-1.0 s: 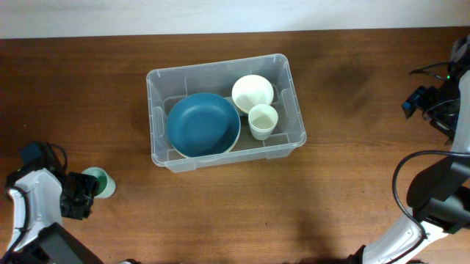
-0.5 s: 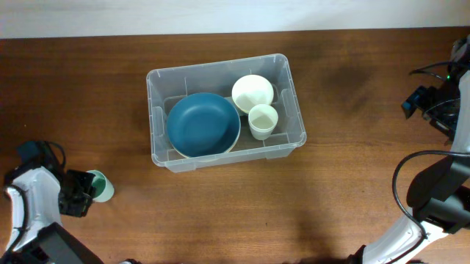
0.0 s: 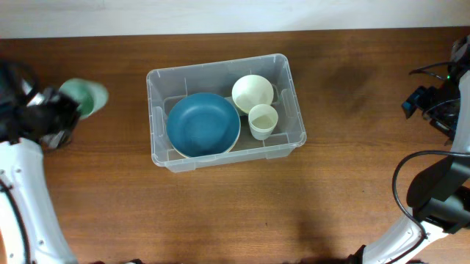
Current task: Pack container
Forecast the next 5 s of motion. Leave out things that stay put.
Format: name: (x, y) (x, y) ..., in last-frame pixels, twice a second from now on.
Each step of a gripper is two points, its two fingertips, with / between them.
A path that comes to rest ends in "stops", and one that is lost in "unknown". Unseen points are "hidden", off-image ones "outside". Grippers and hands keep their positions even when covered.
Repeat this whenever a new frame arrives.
green cup: (84, 98) (242, 91) (253, 105) (264, 120) stops
robot's left gripper: (81, 108)/(81, 108) (227, 96)/(227, 96) (249, 112)/(249, 112) (231, 110)/(263, 110) (181, 99)/(222, 96) (163, 111)/(206, 107) (175, 87)/(217, 98) (140, 112)/(181, 121) (126, 148)/(170, 158) (116, 156)/(163, 163) (120, 157)/(164, 163)

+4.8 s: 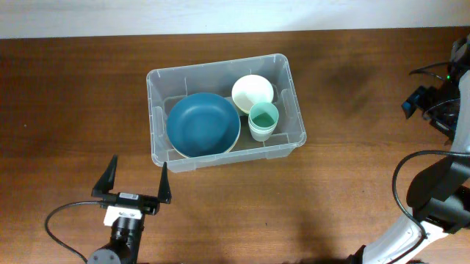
robot's left gripper: (118, 156)/(164, 162) (126, 165)/(166, 169) stops
robot's right gripper: (411, 118)/(445, 142) (411, 118)/(445, 142) (411, 118)/(445, 142) (411, 118)/(445, 142) (411, 118)/(445, 141) (437, 74)/outside (386, 116)/(426, 136) (365, 148)/(403, 158) (350, 154)/(391, 155) (341, 155)/(380, 155) (333, 158)/(372, 158)

